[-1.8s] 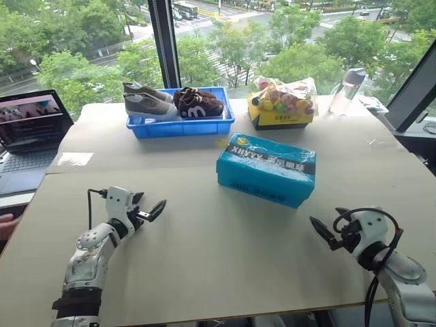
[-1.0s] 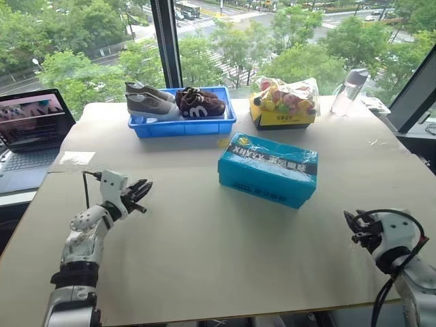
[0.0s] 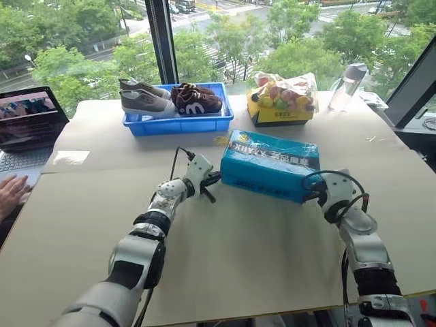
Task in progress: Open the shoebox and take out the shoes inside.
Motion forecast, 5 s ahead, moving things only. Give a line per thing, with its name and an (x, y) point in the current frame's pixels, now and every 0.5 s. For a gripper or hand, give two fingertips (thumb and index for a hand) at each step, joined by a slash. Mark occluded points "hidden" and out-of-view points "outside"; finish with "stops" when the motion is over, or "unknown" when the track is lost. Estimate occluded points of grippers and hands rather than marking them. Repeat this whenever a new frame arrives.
teal shoebox: (270, 167) (250, 177) (230, 189) (223, 199) (224, 203) (224, 203) (224, 198) (220, 191) stops
left gripper: (221, 172)/(221, 175) (207, 199)/(208, 202) (183, 208)/(183, 211) (158, 210)/(158, 213) (148, 184)/(151, 204) (148, 169)/(153, 201) (135, 172)/(139, 205) (132, 181)/(138, 215) (139, 186)/(146, 221) (140, 193)/(148, 227) (140, 194)/(149, 228)
right gripper: (313, 183)/(312, 185) (292, 183)/(291, 185) (282, 196)/(281, 198) (286, 208)/(285, 210) (280, 229)/(279, 231) (265, 233)/(264, 235) (243, 195)/(243, 197) (243, 131)/(243, 134) (232, 156)/(231, 174) (226, 177)/(225, 200) (223, 185)/(222, 198)
human hand: (31, 187)/(27, 176) (14, 198)/(10, 187) (23, 192)/(19, 182) (31, 189)/(27, 180) outside outside outside outside outside (10, 192)/(10, 183) (11, 192)/(12, 184)

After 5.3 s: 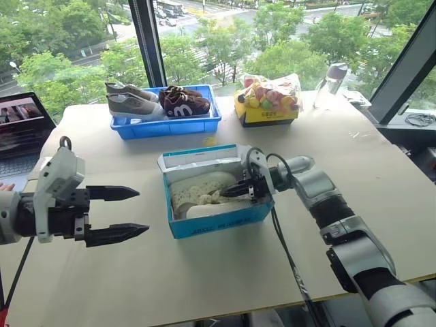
white perforated shoe: (225, 204) (225, 204) (225, 204) (225, 204) (225, 204) (224, 202) (221, 187) (246, 160) (346, 128) (361, 173) (362, 183)
white perforated shoe: (203, 191) (203, 191) (203, 191) (203, 191) (203, 191) (203, 191) (203, 191) (206, 200) (209, 198) stops
left gripper: (140, 193)/(150, 227) (142, 193)/(151, 226) (144, 190)/(153, 224) (143, 192)/(153, 226) (142, 192)/(152, 225) (142, 191)/(152, 223) (145, 193)/(154, 225) (148, 191)/(155, 223) (153, 193)/(159, 225) (157, 190)/(162, 222) (157, 192)/(162, 223)
right gripper: (221, 192)/(220, 195) (225, 185)/(224, 191) (228, 167)/(227, 185) (221, 173)/(222, 192) (223, 182)/(222, 196) (223, 184)/(219, 190) (224, 169)/(223, 173) (252, 138)/(252, 141) (348, 106)/(347, 109) (349, 151)/(344, 159) (312, 146)/(299, 170)

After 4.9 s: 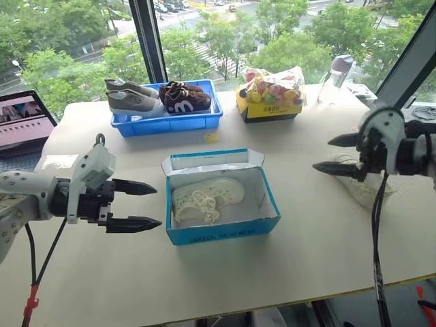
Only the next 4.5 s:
white perforated shoe: (209, 198) (209, 198) (209, 198) (209, 198) (225, 180) (263, 134) (302, 88) (315, 149) (317, 173) (317, 173)
left gripper: (157, 191)/(162, 223) (156, 194)/(162, 225) (151, 193)/(158, 225) (151, 196)/(159, 227) (153, 195)/(160, 227) (156, 195)/(162, 226) (159, 194)/(164, 225) (162, 194)/(167, 224) (161, 191)/(167, 220) (149, 185)/(160, 210)
right gripper: (328, 142)/(312, 166) (250, 162)/(247, 190) (206, 182)/(212, 214) (199, 201)/(201, 215) (219, 179)/(218, 184) (262, 116)/(262, 122) (305, 54)/(306, 59) (321, 122)/(322, 126) (340, 154)/(334, 159) (369, 156)/(341, 166)

